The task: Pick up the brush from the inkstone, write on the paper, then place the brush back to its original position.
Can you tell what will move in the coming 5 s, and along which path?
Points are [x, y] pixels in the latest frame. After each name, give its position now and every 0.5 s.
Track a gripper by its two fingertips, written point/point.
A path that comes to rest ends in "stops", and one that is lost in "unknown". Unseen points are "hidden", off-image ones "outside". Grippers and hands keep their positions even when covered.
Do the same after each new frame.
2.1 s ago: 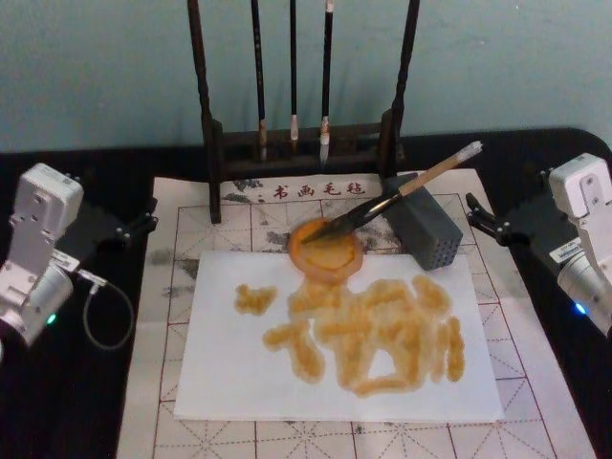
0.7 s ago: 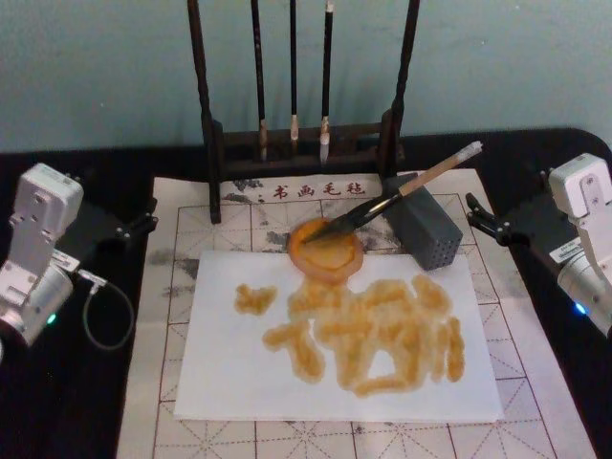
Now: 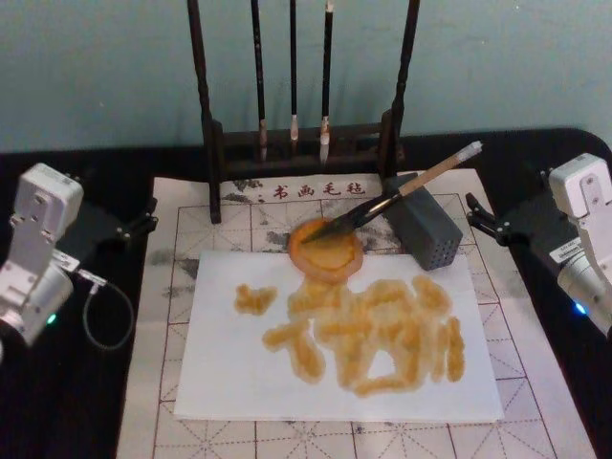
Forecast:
robot's right gripper: [471, 195]/[526, 164] [471, 195]/[526, 164] [467, 191]/[521, 167] [459, 180]/[503, 182] [454, 165]/[484, 188] [447, 165]/[473, 195] [447, 166]/[472, 195] [447, 166]/[472, 195] [444, 162]/[468, 193] [436, 153]/[461, 184] [431, 144]/[456, 175]

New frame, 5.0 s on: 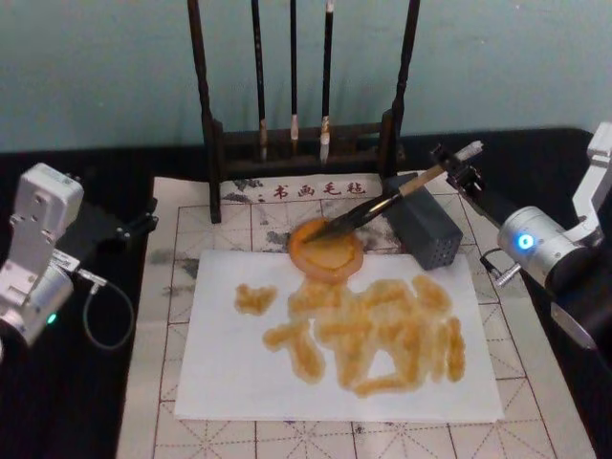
large calligraphy brush with wooden handle: [390, 196] [390, 196] [390, 196] [390, 196] [390, 193] [389, 192] [388, 172] [388, 160] [389, 155] [388, 154] [411, 171]
robot's right gripper: [431, 144]/[456, 175] [424, 140]/[448, 171] [424, 139]/[447, 170] [428, 145]/[442, 164] [434, 153]/[439, 159] [434, 151]/[438, 157] [428, 124]/[433, 129] [415, 107]/[423, 108] [406, 102]/[415, 100] [401, 103]/[410, 99] [420, 111]/[430, 107]

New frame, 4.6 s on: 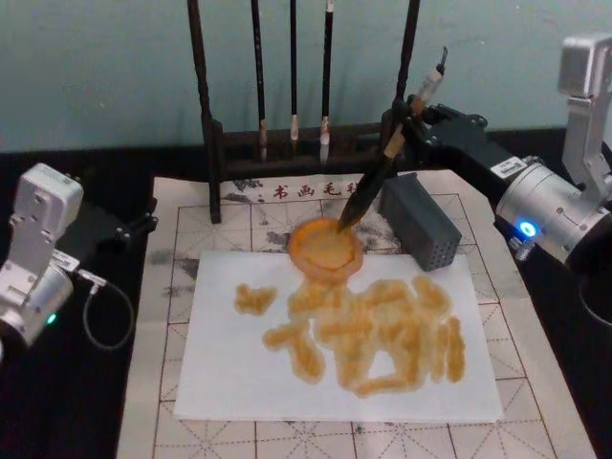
large calligraphy brush with wooden handle: [388, 154] [416, 175] [440, 201] [444, 247] [447, 286] [452, 297] [456, 307] [464, 316] [478, 314] [492, 300] [485, 247]
robot's right gripper: [402, 102]/[412, 99] [425, 115]/[435, 111] [462, 146]/[472, 142] [475, 188]/[484, 183] [463, 235]/[471, 229] [456, 252]/[464, 246] [462, 256]/[470, 250] [475, 262]/[484, 256] [489, 260]/[498, 253] [501, 250]/[511, 243] [513, 212]/[522, 205]

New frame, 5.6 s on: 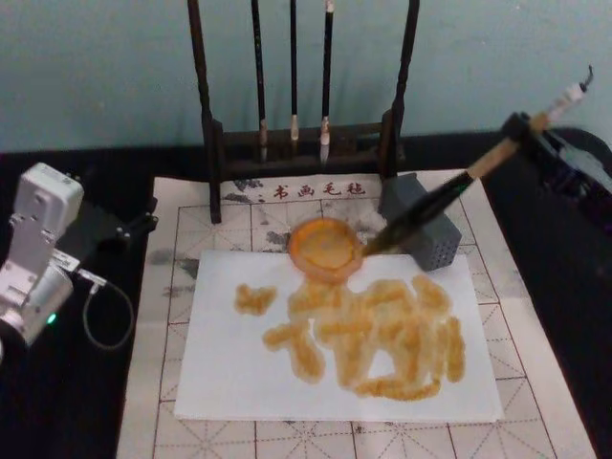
large calligraphy brush with wooden handle: [471, 174] [438, 142] [419, 142] [399, 159] [394, 172] [390, 185] [389, 187] [388, 188] [388, 188] [388, 190] [388, 193]
robot's right gripper: [514, 119]/[521, 119] [488, 92]/[493, 96] [467, 96]/[470, 102] [447, 115]/[451, 121] [437, 134]/[440, 141] [435, 143]/[438, 150] [431, 146]/[436, 152] [429, 149]/[434, 155] [429, 148]/[434, 154] [426, 144]/[435, 157] [420, 137]/[439, 164]

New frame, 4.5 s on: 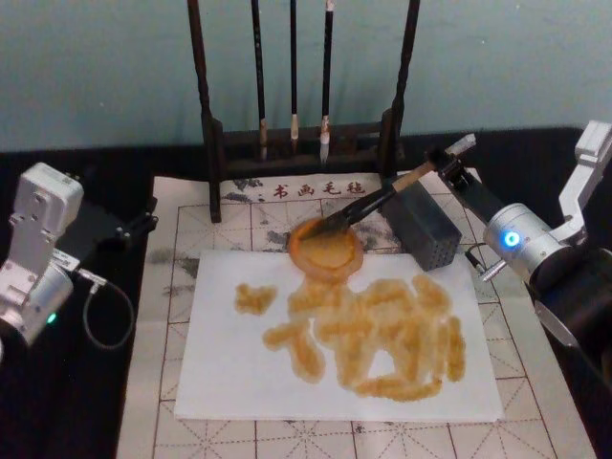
robot's right gripper: [426, 144]/[435, 157] [420, 137]/[439, 164] [419, 135]/[441, 166] [434, 149]/[457, 180] [447, 170]/[473, 197] [410, 211]/[460, 207] [401, 230]/[455, 211] stops

